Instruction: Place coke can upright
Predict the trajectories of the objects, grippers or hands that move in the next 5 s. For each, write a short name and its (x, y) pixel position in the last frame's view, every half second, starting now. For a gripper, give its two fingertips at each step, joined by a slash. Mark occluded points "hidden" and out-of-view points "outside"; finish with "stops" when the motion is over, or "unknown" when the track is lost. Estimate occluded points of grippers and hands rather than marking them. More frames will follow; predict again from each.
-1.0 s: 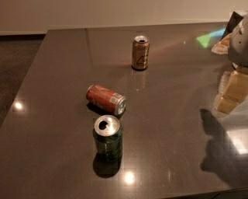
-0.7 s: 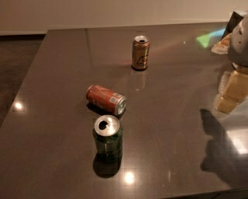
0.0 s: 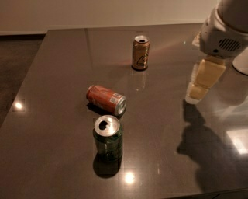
red coke can: (106, 100) (106, 100) (106, 100) (106, 100) (106, 100) (106, 100) (106, 100) (107, 98) (106, 95) (107, 86) (110, 81)
robot gripper: (191, 102)/(194, 80) (164, 101)/(167, 79) (139, 103)/(144, 80) (124, 105)/(130, 82) (111, 108)/(118, 84) (102, 112)/(110, 86) (94, 115)/(105, 88) (97, 110)/(105, 89) (99, 105)/(105, 87) (102, 96)/(108, 80) (104, 90)/(111, 73)

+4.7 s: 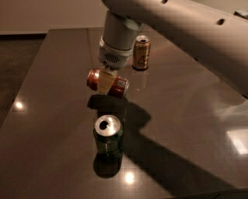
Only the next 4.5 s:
red coke can: (108, 83) (111, 80) (115, 76) (116, 77) (119, 78) (121, 79) (123, 81) (125, 82) (127, 84) (128, 86)
robot gripper: (102, 93)/(108, 77) (105, 89)/(112, 72) (107, 84)/(115, 66) (110, 85)/(118, 66) (114, 86)/(122, 66) (115, 86)/(124, 68) (117, 88)/(126, 70) (119, 89)/(128, 72) (121, 99)/(133, 69) (122, 108)/(138, 66)

